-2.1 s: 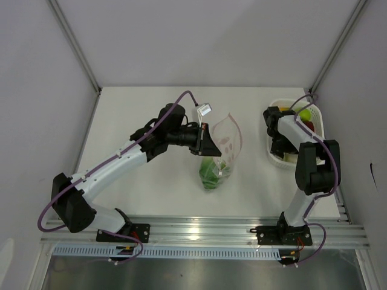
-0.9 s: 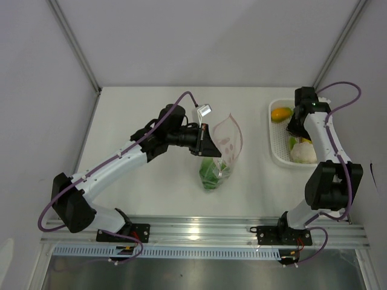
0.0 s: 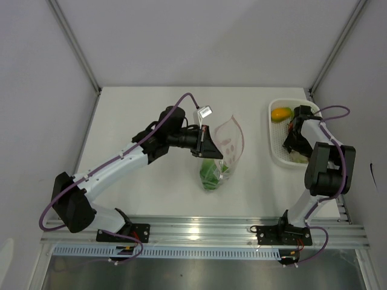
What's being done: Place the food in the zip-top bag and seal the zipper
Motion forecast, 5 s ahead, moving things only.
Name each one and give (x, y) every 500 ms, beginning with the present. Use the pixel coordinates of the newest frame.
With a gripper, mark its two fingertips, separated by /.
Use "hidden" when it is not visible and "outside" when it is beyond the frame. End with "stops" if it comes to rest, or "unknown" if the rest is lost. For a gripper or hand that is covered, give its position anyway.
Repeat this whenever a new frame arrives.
white cauliflower: (300, 152) (301, 148) (301, 133) (276, 110) (252, 112) (236, 131) (236, 139) (234, 137) (230, 140) (226, 146) (225, 149)
robot's right gripper: (292, 153)/(310, 161) (301, 154)/(302, 154) (301, 137)/(303, 138) (274, 115)/(277, 116) (250, 117)/(252, 118) (236, 143)/(236, 146) (236, 145)/(236, 150) (234, 142)/(235, 147) (229, 151)/(231, 155) (229, 153)/(234, 155) (230, 157)/(235, 158)

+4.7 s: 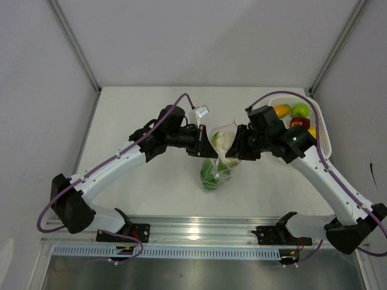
clear zip-top bag: (221, 156) (221, 157) (221, 157) (222, 159) (222, 159) (222, 160) (226, 169) (227, 158) (227, 155) (227, 158) (227, 162)
green leafy vegetable: (213, 174) (212, 173) (211, 172) (206, 174) (206, 174) (208, 176) (218, 190) (219, 177) (217, 171) (213, 173) (210, 173)
white cauliflower: (226, 147) (224, 149) (224, 152) (224, 162) (224, 162) (225, 163) (230, 175) (228, 160) (229, 157) (229, 162) (229, 166)
robot's left gripper: (218, 156)/(218, 156) (218, 156)/(218, 156) (218, 157)/(218, 157) (219, 157)/(219, 157) (219, 157)/(219, 157) (217, 155)/(217, 155) (213, 158)/(213, 158) (210, 151)/(210, 151) (210, 156)/(210, 156) (212, 155)/(212, 155) (215, 153)/(215, 153)
robot's right gripper: (228, 156)/(234, 157) (227, 155)/(235, 156) (217, 153)/(234, 154) (231, 131)/(249, 133) (241, 152)/(257, 154) (244, 148)/(244, 148) (241, 154)/(241, 154) (249, 138)/(249, 138) (248, 141)/(249, 142) (244, 135)/(259, 138) (264, 114)/(288, 122)

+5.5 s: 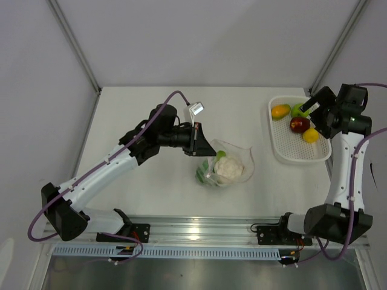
red apple: (300, 124) (300, 124) (300, 124) (300, 124) (300, 125) (301, 125) hidden hidden (253, 127) (244, 149) (237, 158)
robot's right gripper: (300, 109)/(315, 127) (300, 114)/(309, 133) (297, 112)/(302, 131) (297, 116)/(301, 134) (295, 120)/(299, 136) (296, 121)/(302, 136) (297, 121)/(303, 134) (289, 122)/(297, 136) (263, 117)/(276, 127) (233, 160)/(247, 160) (226, 170)/(242, 169)

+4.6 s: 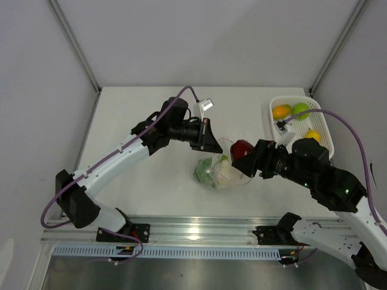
clear zip-top bag: (224, 166) (224, 165) (225, 164) (225, 163) (225, 163) (224, 163) (225, 161) (227, 160) (232, 162) stops
green leafy vegetable: (206, 172) (206, 172) (206, 172) (206, 171) (206, 170) (206, 171) (209, 175) (211, 179) (223, 183) (229, 185) (230, 185)
white cauliflower: (227, 171) (226, 171) (226, 171) (227, 170) (226, 169) (226, 169) (228, 167) (230, 165) (237, 164) (241, 164) (241, 164)
red apple: (242, 152) (236, 159) (233, 162) (236, 167) (233, 170) (232, 171) (224, 172) (216, 173) (219, 171) (223, 171) (224, 172)
robot's left gripper: (222, 151)/(222, 151) (222, 151)/(222, 151) (221, 151)/(221, 151) (221, 151)/(221, 151) (221, 151)/(221, 151) (221, 151)/(221, 151) (219, 152)/(219, 152) (217, 153)/(217, 153) stops
robot's right gripper: (233, 162)/(247, 162) (226, 169)/(242, 169) (225, 168)/(244, 167) (233, 161)/(256, 161) (251, 163)/(271, 165) (245, 171)/(246, 171) (249, 142)/(249, 142) (244, 155)/(244, 155) (245, 152)/(245, 152) (248, 136)/(249, 136) (238, 136)/(254, 140)

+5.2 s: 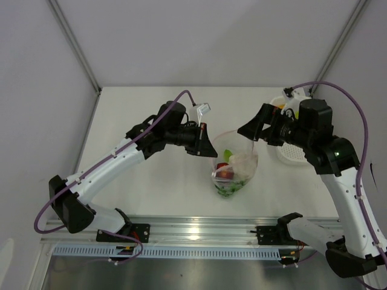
clear zip-top bag: (235, 161) (234, 161) (234, 161) (235, 161) (236, 161) (236, 161) (235, 161) (235, 162) (236, 165) (238, 168) (238, 169)
orange-green mango: (282, 111) (282, 111) (282, 111) (282, 111) (282, 112) (282, 113) (269, 105) (238, 136) (233, 150) (244, 156) (242, 159)
green apple: (301, 111) (301, 111) hidden hidden hidden hidden hidden (307, 120) stops
robot's left gripper: (217, 155)/(217, 155) (218, 155)/(218, 155) (220, 156)/(220, 156) (220, 156)/(220, 156) (223, 156)/(223, 156) (222, 156)/(222, 156) (220, 155)/(220, 155) (221, 157)/(221, 157) (222, 159)/(222, 159) (227, 163)/(227, 163) (227, 164)/(227, 164)
robot's right gripper: (240, 130)/(257, 133) (289, 97)/(305, 112) (290, 101)/(298, 119) (278, 108)/(285, 124) (280, 109)/(284, 119) (279, 109)/(284, 120) (264, 105)/(275, 112) (232, 140)/(244, 140) (230, 150)/(244, 153) (237, 157)/(251, 163) (236, 156)/(252, 162)

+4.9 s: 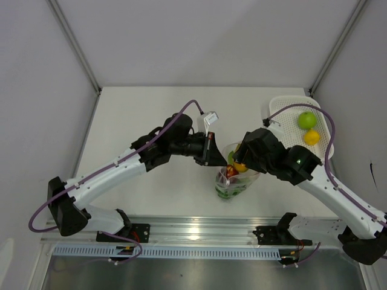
clear zip-top bag: (238, 169) (239, 170) (240, 170) (240, 172) (239, 178) (236, 183) stops
green leafy vegetable: (230, 187) (230, 187) (229, 187) (226, 187) (223, 185) (219, 182) (219, 181) stops
white cauliflower: (244, 169) (245, 169) (245, 170) (245, 172) (243, 177) (240, 183) stops
red apple: (230, 174) (230, 175) (230, 175) (230, 177) (230, 180) (228, 183) stops
orange-green mango: (242, 158) (241, 161) (243, 162) (244, 166) (245, 176) (243, 186) (243, 187) stops
robot's left gripper: (227, 164)/(227, 164) (227, 164)/(227, 164) (227, 164)/(227, 164) (228, 166)/(228, 166) (230, 169)/(230, 169) (231, 170)/(231, 170) (231, 170)/(231, 170) (233, 171)/(233, 171) (234, 170)/(234, 170) (235, 169)/(235, 169) (236, 167)/(236, 167)
robot's right gripper: (236, 156)/(251, 161) (236, 151)/(257, 157) (267, 123)/(291, 134) (307, 123)/(325, 141) (306, 132)/(319, 150) (305, 135)/(319, 151) (305, 136)/(318, 151) (306, 137)/(319, 151) (308, 134)/(319, 146) (308, 136)/(315, 143) (303, 123)/(311, 131)

